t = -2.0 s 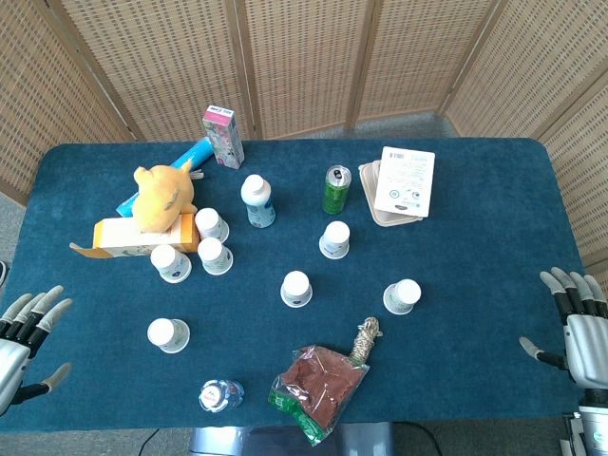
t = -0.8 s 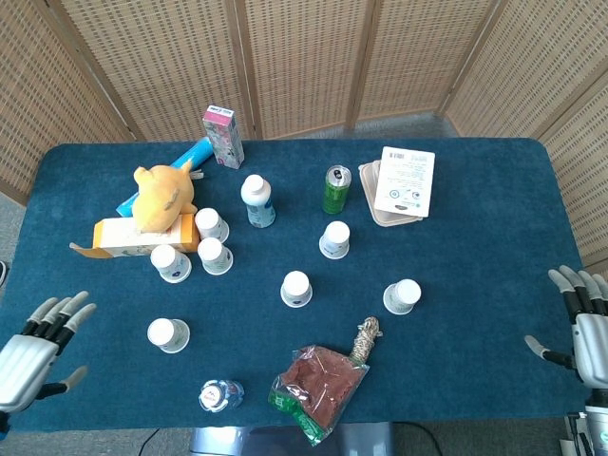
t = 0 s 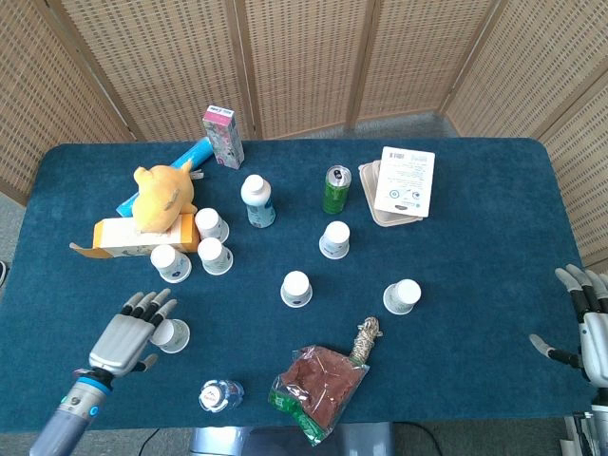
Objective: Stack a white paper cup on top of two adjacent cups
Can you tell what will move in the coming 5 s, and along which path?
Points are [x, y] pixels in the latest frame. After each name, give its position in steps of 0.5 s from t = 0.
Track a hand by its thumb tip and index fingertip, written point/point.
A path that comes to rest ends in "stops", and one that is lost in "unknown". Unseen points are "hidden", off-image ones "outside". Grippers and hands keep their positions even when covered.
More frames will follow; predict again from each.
white paper cup: [169, 335] [173, 332] [203, 313] [230, 297] [249, 288] [259, 283] [264, 281] stops
left robot hand: [156, 356]/[176, 301] [170, 346]/[181, 311] [198, 328]/[209, 294] [225, 310]/[238, 276] [245, 301]/[257, 267] [255, 295]/[267, 261] [259, 295]/[272, 256] [250, 300]/[265, 254] [203, 303]/[221, 251] [141, 327]/[155, 267] [93, 350]/[100, 287]
right robot hand: [531, 335]/[556, 270] [532, 335]/[557, 270] [529, 336]/[555, 272] [531, 336]/[556, 272] [532, 335]/[556, 272] [533, 335]/[558, 271] [533, 335]/[559, 271] [533, 336]/[558, 272] [529, 337]/[553, 273] [524, 340]/[545, 276] [516, 343]/[535, 278]

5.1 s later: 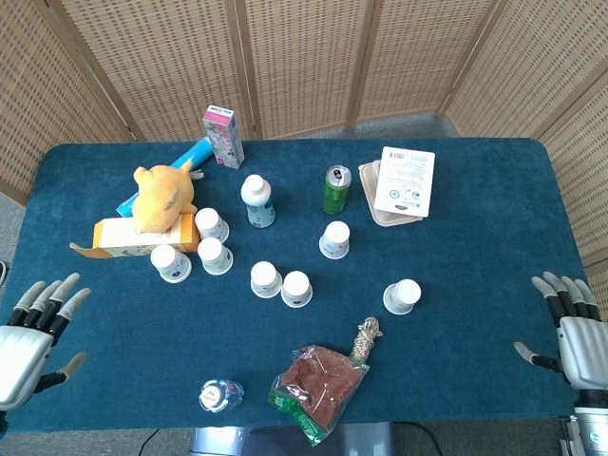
white paper cup: [402, 296] [402, 296] [402, 296] [402, 296] [402, 296] [399, 296] [379, 289] [337, 278] [292, 278] [296, 275] [287, 275]
left robot hand: [84, 354]/[89, 291] [73, 358]/[77, 294] [70, 358]/[74, 294] [66, 358]/[69, 293] [68, 360]/[73, 294] stops
right robot hand: [515, 344]/[533, 278] [485, 342]/[489, 278] [435, 331]/[428, 270] [412, 321]/[403, 267] [410, 310]/[406, 275] [408, 307]/[403, 275] [390, 302]/[383, 268] [350, 292]/[338, 255] [305, 293]/[289, 253] [309, 289]/[290, 249] [299, 291]/[277, 250]

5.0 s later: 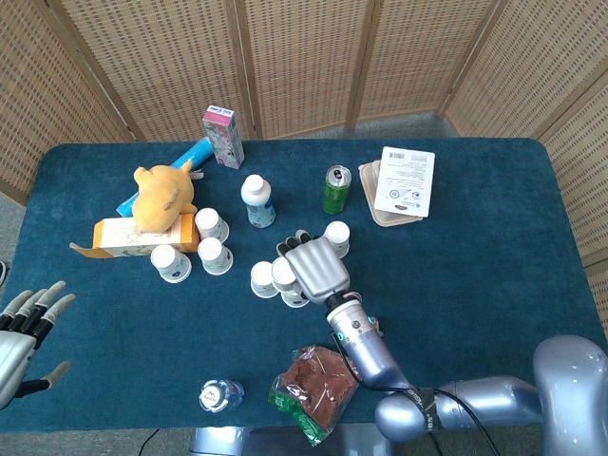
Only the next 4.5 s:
left robot hand: [69, 362]/[74, 295] [69, 361]/[75, 294] [71, 362]/[78, 296] [69, 362]/[75, 295] [69, 361]/[73, 295] [70, 364]/[75, 297] [71, 367]/[77, 301] [72, 368]/[78, 302] [67, 366]/[69, 302] [48, 361]/[42, 298]
right robot hand: [299, 291]/[277, 250] [296, 288]/[275, 247] [296, 289]/[275, 249] [298, 290]/[273, 244] [301, 283]/[277, 231] [334, 269]/[317, 213] [400, 260]/[391, 205] [461, 275]/[461, 218] [490, 310]/[497, 246] [498, 346]/[504, 279]

